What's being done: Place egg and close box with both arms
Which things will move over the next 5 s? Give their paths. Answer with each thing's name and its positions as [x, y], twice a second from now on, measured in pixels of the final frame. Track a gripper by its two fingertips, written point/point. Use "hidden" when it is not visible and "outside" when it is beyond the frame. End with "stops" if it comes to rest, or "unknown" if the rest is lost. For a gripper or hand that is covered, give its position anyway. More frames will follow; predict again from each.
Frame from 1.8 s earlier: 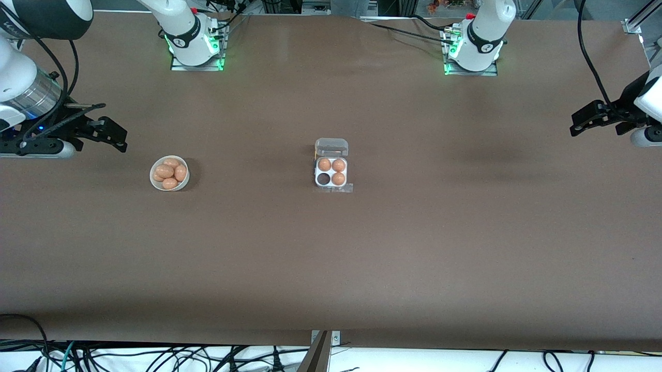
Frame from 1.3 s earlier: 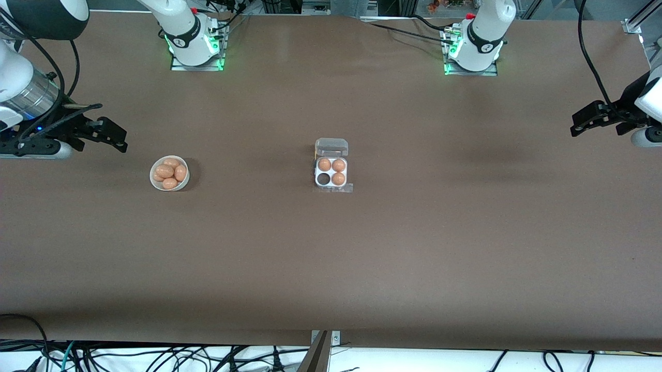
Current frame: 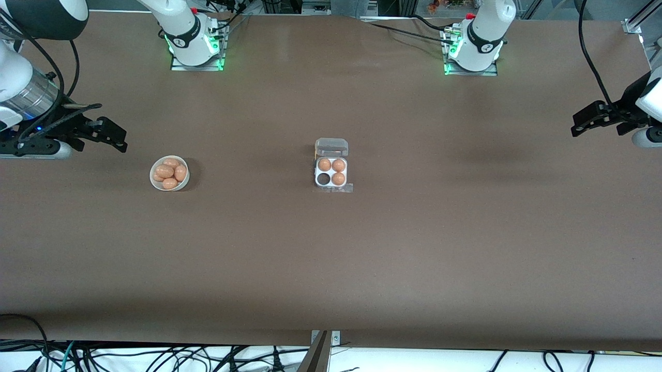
robot's right gripper: [83, 148]/[122, 149] [83, 148]/[122, 149] [95, 151]/[133, 147] [119, 166]/[150, 163] [145, 171]/[170, 166] [150, 172]/[174, 167] [154, 172]/[175, 168] [161, 172]/[173, 169] stops

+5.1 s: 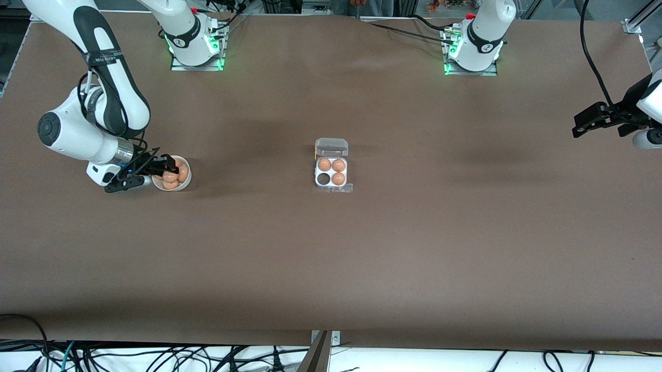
brown egg: [170, 176] [174, 175] [194, 175] [233, 174] [257, 173] [275, 175] [293, 178] [314, 179] [326, 174] stops
robot's left gripper: [576, 133]/[618, 132] [573, 133]/[616, 132] [567, 135]/[610, 134] [567, 135]/[610, 134] [567, 135]/[610, 134] [569, 135]/[612, 134] [569, 135]/[612, 134] [568, 135]/[611, 134] [543, 135]/[579, 138] [492, 131]/[512, 134] [469, 131]/[487, 133]
robot's right gripper: [164, 174]/[176, 171] [164, 174]/[176, 171] [191, 172]/[203, 172] [231, 171]/[241, 173] [252, 169]/[262, 171] [265, 172]/[274, 170] [282, 178]/[289, 170] [317, 183]/[320, 170] [325, 181]/[325, 167] [329, 177]/[327, 163] [327, 176]/[325, 163]

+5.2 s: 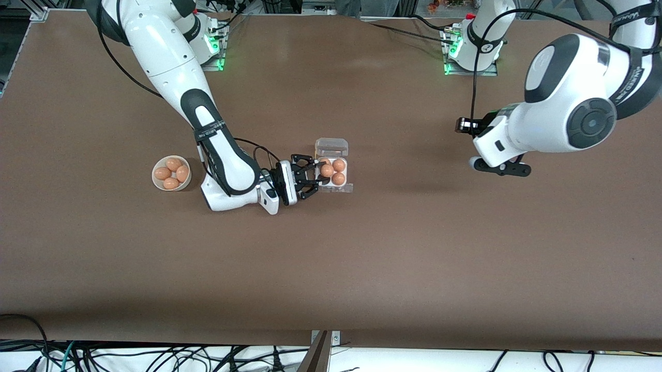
robot's left gripper: [459, 128]/[477, 130] [432, 114]/[448, 116] [394, 105]/[406, 106] [351, 106]/[358, 106] [333, 124]/[340, 123] [332, 148]/[338, 146] [353, 155]/[362, 153] [411, 181]/[424, 177] [461, 195]/[479, 190] [549, 182]/[591, 181] [593, 155]/[639, 152]
robot's right gripper: [327, 176]/[325, 163] [330, 181]/[327, 158] [325, 192]/[320, 164] [279, 206]/[274, 177] [218, 211]/[218, 184] [167, 215]/[178, 189] [123, 190]/[152, 172] [95, 151]/[133, 149] [54, 133]/[94, 135] [61, 135]/[100, 137] [62, 136]/[101, 137]

